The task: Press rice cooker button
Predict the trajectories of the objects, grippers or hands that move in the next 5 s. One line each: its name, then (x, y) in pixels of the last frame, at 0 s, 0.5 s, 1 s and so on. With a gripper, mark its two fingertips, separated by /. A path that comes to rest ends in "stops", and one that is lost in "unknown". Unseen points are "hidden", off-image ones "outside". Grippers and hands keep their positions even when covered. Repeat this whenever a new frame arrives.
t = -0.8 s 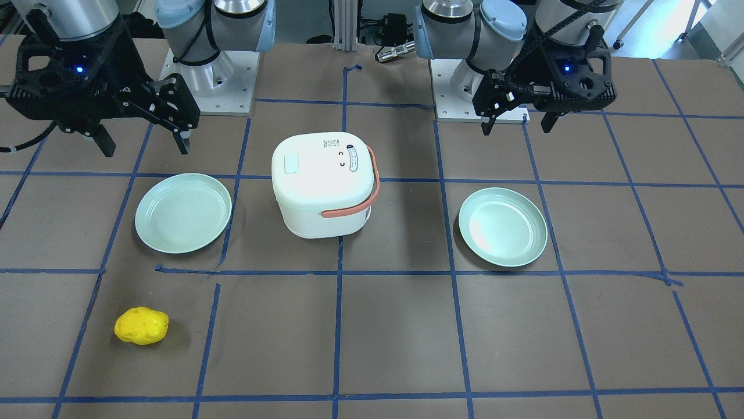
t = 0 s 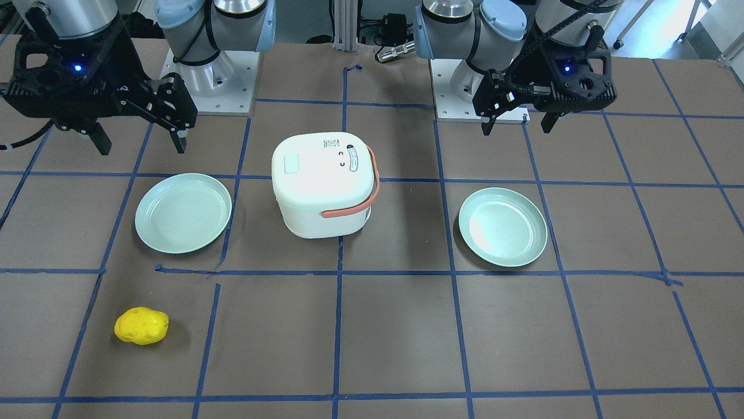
white rice cooker lid: (323, 168) (323, 168) (323, 168) (323, 168) (323, 168) (323, 168) (323, 168) (323, 166) (329, 160) (355, 140) (366, 132)
robot's right gripper: (180, 150)/(110, 150) (181, 149)/(112, 149) (195, 152)/(155, 154) (249, 149)/(245, 149) (279, 154)/(277, 154) (287, 165)/(284, 165) (293, 166)/(290, 166) (295, 169)/(289, 169) (290, 153)/(258, 154) (239, 138)/(178, 137) (172, 133)/(106, 130)

